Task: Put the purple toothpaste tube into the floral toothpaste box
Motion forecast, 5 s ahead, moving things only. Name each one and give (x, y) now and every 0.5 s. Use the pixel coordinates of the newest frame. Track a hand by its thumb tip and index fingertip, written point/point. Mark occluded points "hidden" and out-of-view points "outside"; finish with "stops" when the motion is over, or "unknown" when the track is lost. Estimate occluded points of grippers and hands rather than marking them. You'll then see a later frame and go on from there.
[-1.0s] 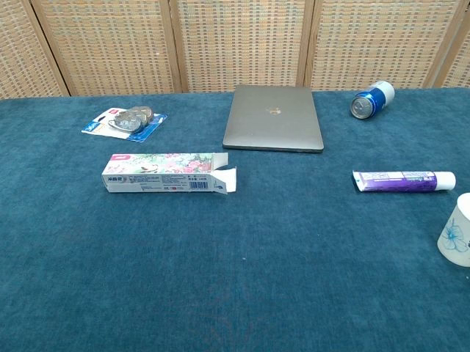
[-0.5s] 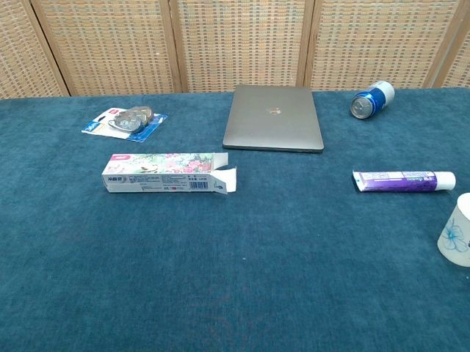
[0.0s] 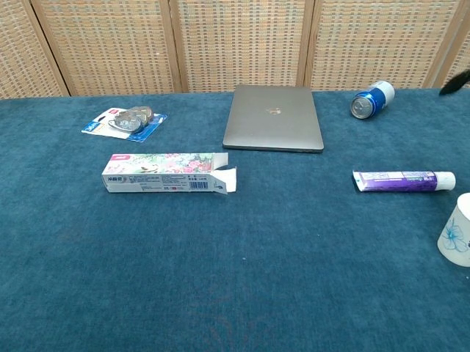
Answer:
purple toothpaste tube: (404, 181) (404, 181) (404, 181) (406, 181) (419, 152) (435, 135) (445, 128) (451, 102) (454, 61) hidden hidden
floral toothpaste box: (167, 173) (167, 173) (167, 173) (167, 173) (167, 173) (167, 173) (167, 173) (174, 160) (200, 122) (263, 89) (291, 61)
left robot hand: outside outside outside outside outside (126, 164)/(156, 103) (144, 178)/(174, 123) (169, 176)/(188, 134) (197, 135)/(200, 94) (255, 107)/(254, 58) (282, 81)/(280, 30)
right robot hand: (469, 139)/(440, 93) (430, 184)/(405, 147) (414, 188)/(398, 162) (407, 187)/(399, 169) (420, 159)/(412, 141) (440, 143)/(431, 124) (450, 136)/(441, 117) (459, 112)/(448, 90) (468, 72)/(455, 45) outside outside

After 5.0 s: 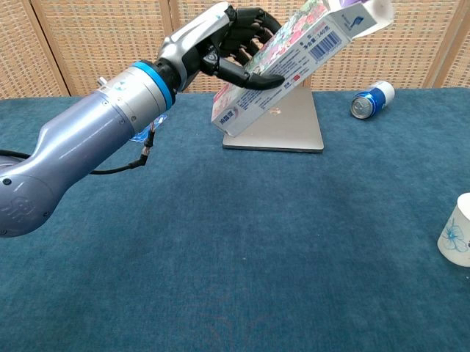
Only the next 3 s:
floral toothpaste box: (293, 59) (301, 49) (305, 42) (273, 51) (187, 128) (167, 178) (167, 188)
left robot hand: (283, 79)/(281, 28) (289, 70)/(289, 16) (303, 59)/(299, 8) (273, 65)/(270, 18) (179, 143)/(193, 102) (152, 176)/(170, 133) (119, 131)/(140, 50)

